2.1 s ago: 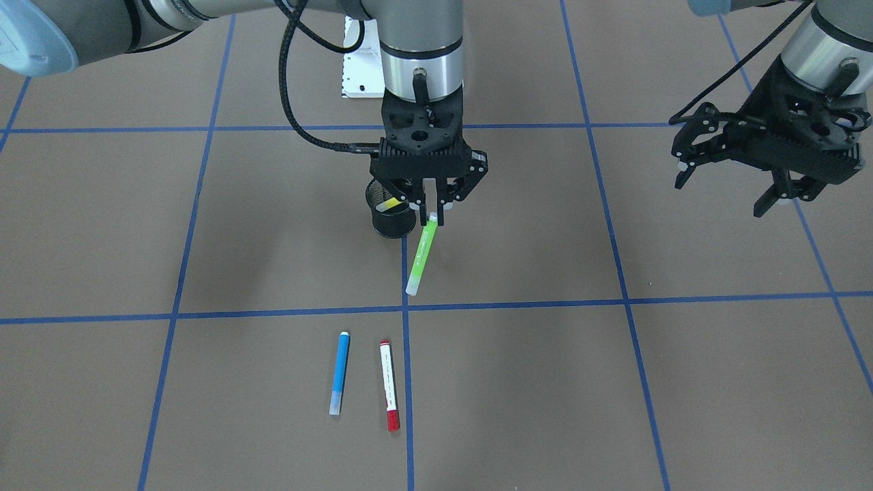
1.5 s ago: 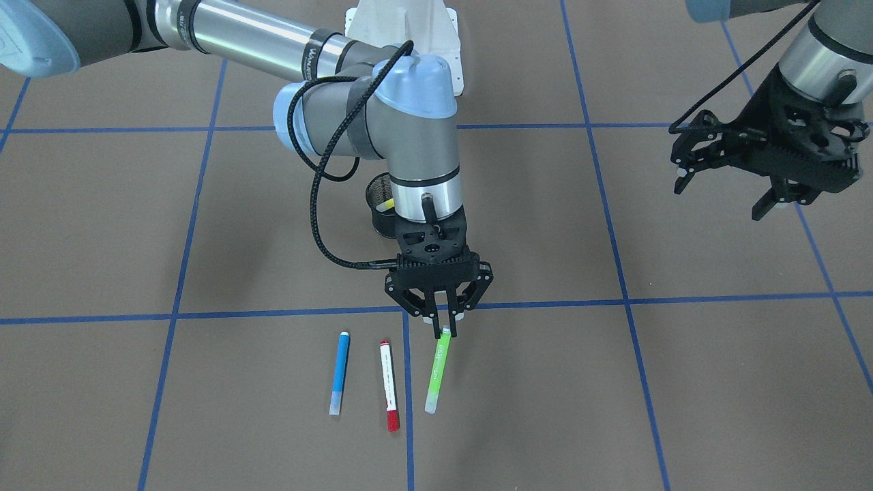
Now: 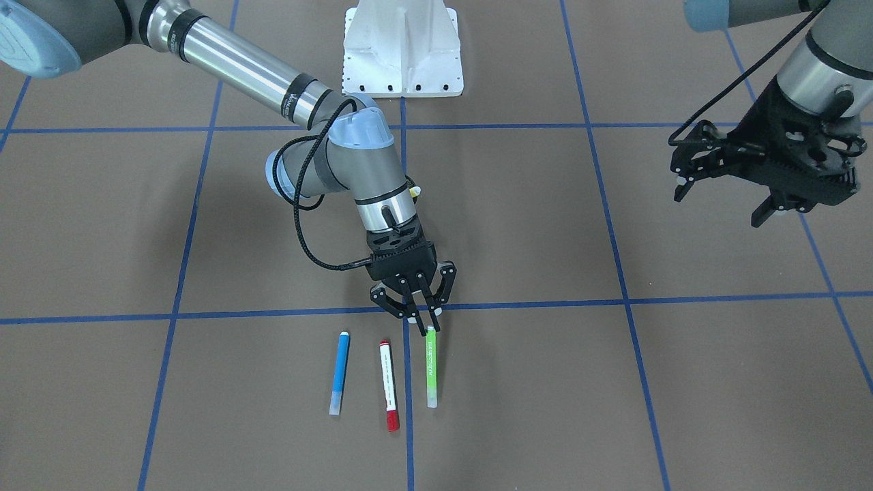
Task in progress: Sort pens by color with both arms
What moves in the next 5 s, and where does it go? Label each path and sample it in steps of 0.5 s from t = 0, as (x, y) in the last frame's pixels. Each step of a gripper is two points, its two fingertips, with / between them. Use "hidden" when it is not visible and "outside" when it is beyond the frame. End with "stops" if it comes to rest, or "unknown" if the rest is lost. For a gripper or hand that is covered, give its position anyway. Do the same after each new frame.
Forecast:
green highlighter pen: (431, 367) (414, 366) (398, 364) stops
robot's left gripper: (750, 221)/(679, 198) (749, 220)/(678, 197) (716, 208)/(648, 191) (649, 195)/(586, 181) (580, 189)/(517, 177) (498, 221)/(438, 211) (458, 205)/(410, 195) (438, 191)/(401, 183) (434, 195)/(398, 187) (431, 200)/(396, 192) (426, 196)/(395, 190)
robot's right gripper: (436, 332)/(426, 335) (448, 336)/(404, 351) (430, 354)/(369, 371) (360, 340)/(292, 347) (264, 297)/(187, 300) (160, 270)/(75, 285) (106, 251)/(22, 273) stops

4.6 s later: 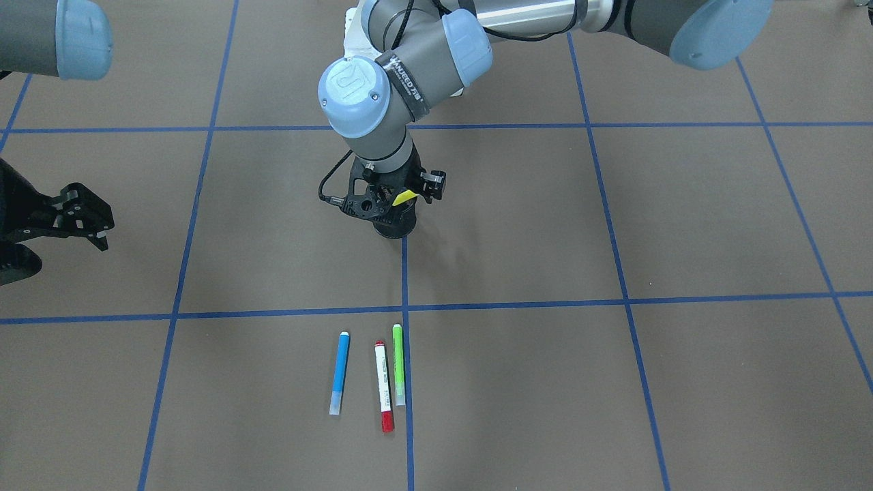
yellow highlighter pen: (397, 200) (397, 200) (397, 200) (396, 200) (395, 199) (394, 198) (395, 195) (395, 188) (394, 171) (394, 153) (404, 208)
robot's left gripper: (430, 200)/(396, 191) (424, 195)/(394, 188) (423, 193)/(394, 187) (423, 193)/(397, 187) (419, 192)/(401, 188) (415, 190)/(400, 187) (409, 186)/(397, 183) (402, 177)/(393, 175) (396, 151)/(386, 148) (406, 131)/(394, 128) (421, 161)/(408, 159)

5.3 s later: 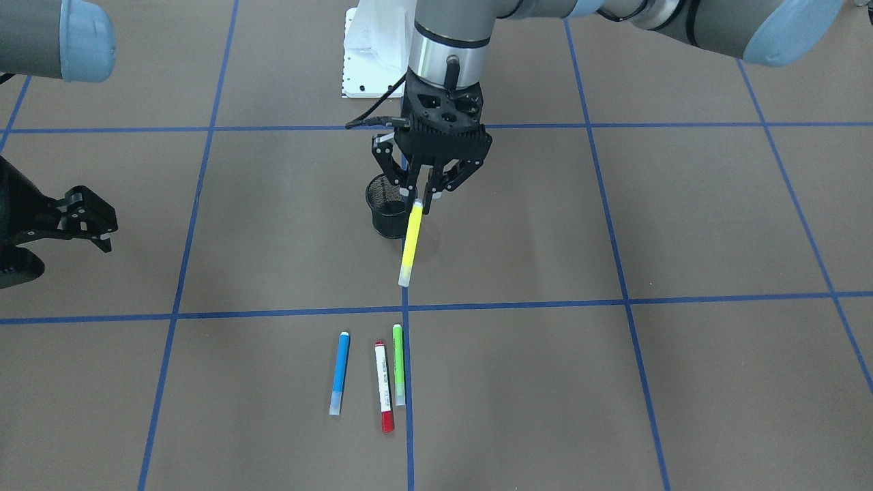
yellow highlighter pen: (411, 244) (422, 323) (432, 401) (435, 414) (434, 396) (434, 379) stops
robot's left gripper: (422, 214)/(410, 213) (430, 305)/(418, 305) (442, 375)/(430, 376) (437, 380)/(426, 380) (435, 353)/(424, 353) (442, 346)/(431, 346) (454, 343)/(420, 342) (484, 327)/(429, 323) (613, 281)/(550, 269) (804, 266)/(732, 245) outside
robot's right gripper: (106, 246)/(24, 268) (106, 247)/(24, 269) (110, 265)/(30, 287) (113, 273)/(34, 296) (113, 273)/(34, 296) (113, 273)/(34, 296) (113, 273)/(33, 296) (76, 279)/outside outside outside outside

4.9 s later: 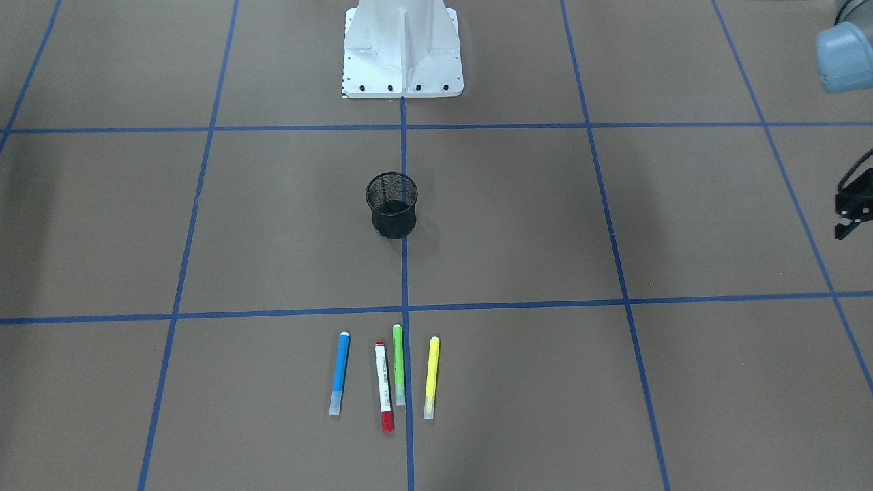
robot's left gripper: outside/(859, 232) outside outside outside outside outside stops

